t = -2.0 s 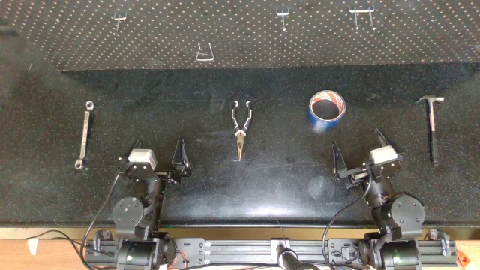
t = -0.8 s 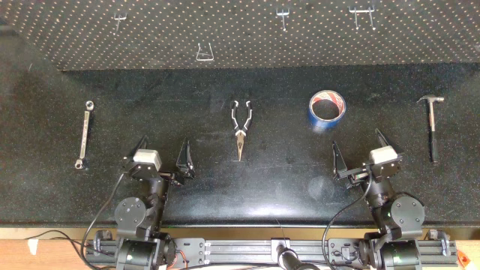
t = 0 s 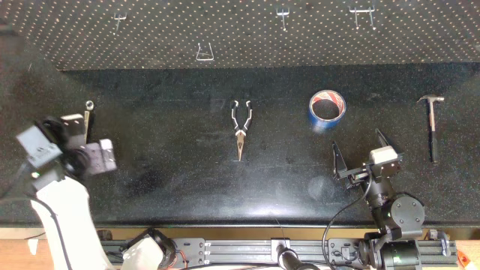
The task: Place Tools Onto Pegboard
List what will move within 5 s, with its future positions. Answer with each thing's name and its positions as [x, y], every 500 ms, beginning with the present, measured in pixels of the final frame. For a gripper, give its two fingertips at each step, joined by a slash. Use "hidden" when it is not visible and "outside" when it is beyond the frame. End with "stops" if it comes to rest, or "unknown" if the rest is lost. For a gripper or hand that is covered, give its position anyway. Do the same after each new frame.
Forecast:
silver box-end wrench: [85, 135] [85, 135] [85, 135] [85, 135] [85, 135] [85, 135] [90, 128] [114, 90] [122, 73] [124, 70] [126, 58]
left gripper: [68, 148]/[107, 143] [63, 130]/[94, 129] [69, 128]/[101, 127] [72, 126]/[103, 126] [75, 126]/[99, 126] [83, 126]/[89, 126] [86, 118]/[92, 118] [109, 82]/[115, 81] [118, 66]/[124, 65] [119, 62]/[125, 62] [121, 51]/[127, 50]

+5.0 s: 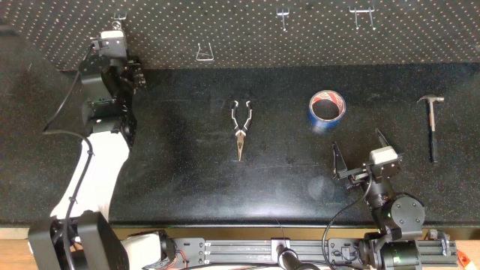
silver box-end wrench: [126, 58] [133, 46] stops
black and white needle-nose pliers: [241, 127] [241, 127] [241, 127] [241, 127] [241, 127] [241, 127] [241, 127] [241, 127] [211, 96] [182, 65] [183, 52]
left gripper: [121, 51]/[127, 50] [96, 89]/[132, 85] [179, 134]/[215, 135] [210, 135]/[244, 136] [221, 123]/[254, 123] [228, 117]/[260, 116] [228, 117]/[260, 116] [234, 117]/[248, 116] [206, 88]/[222, 85] [177, 58]/[196, 54] [178, 45]/[197, 40]

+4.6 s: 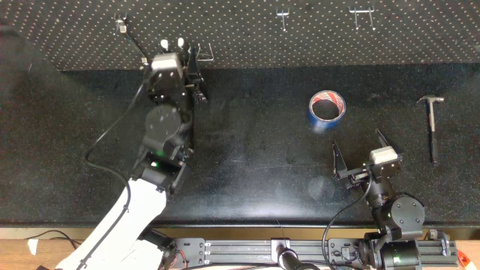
black and white needle-nose pliers: [176, 59] [184, 50] [192, 42] [199, 47] [201, 52] stops
left gripper: [172, 52]/[191, 47] [180, 44]/[199, 39] [187, 35]/[206, 30] [179, 32]/[214, 27] [159, 79]/[198, 76] [122, 131]/[164, 118] [126, 134]/[167, 124] [130, 136]/[171, 130] [132, 138]/[173, 134] stops
right gripper: [334, 141]/[377, 128] [334, 141]/[377, 128] [334, 141]/[377, 128] [334, 141]/[377, 128] [334, 141]/[377, 128] [334, 141]/[377, 128] [335, 141]/[377, 128] [336, 142]/[378, 128] [336, 135]/[378, 126] [322, 118]/[359, 115] [303, 108]/[327, 104]

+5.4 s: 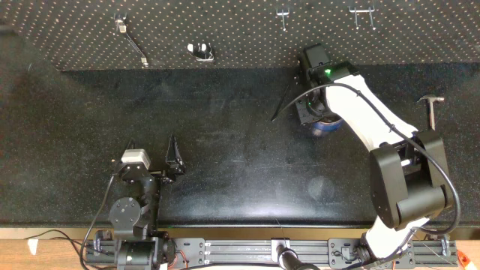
blue tape roll: [325, 113] [301, 62] [288, 25] [282, 27] stops
claw hammer with black handle: [432, 127] [432, 127] [432, 127] [432, 127] [432, 127] [432, 127] [432, 127] [432, 127] [432, 127] [428, 111] [401, 45]
right gripper: [307, 115]/[314, 113] [286, 68]/[293, 65] [269, 32]/[276, 30] [253, 55]/[291, 43] [414, 132]/[448, 132] [417, 137]/[448, 136] [419, 143]/[448, 140] [419, 143]/[447, 140] [419, 143]/[446, 139] [427, 127]/[434, 126] [397, 70]/[404, 70]

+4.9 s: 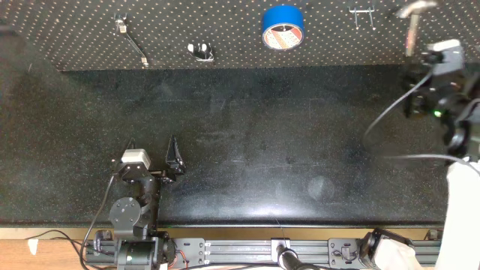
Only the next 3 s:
claw hammer with black handle: [410, 46] [365, 42] [359, 33] stops
right gripper: [405, 70]/[413, 70] [363, 70]/[370, 69] [351, 67]/[375, 64] [338, 115]/[378, 105] [334, 141]/[377, 128] stops

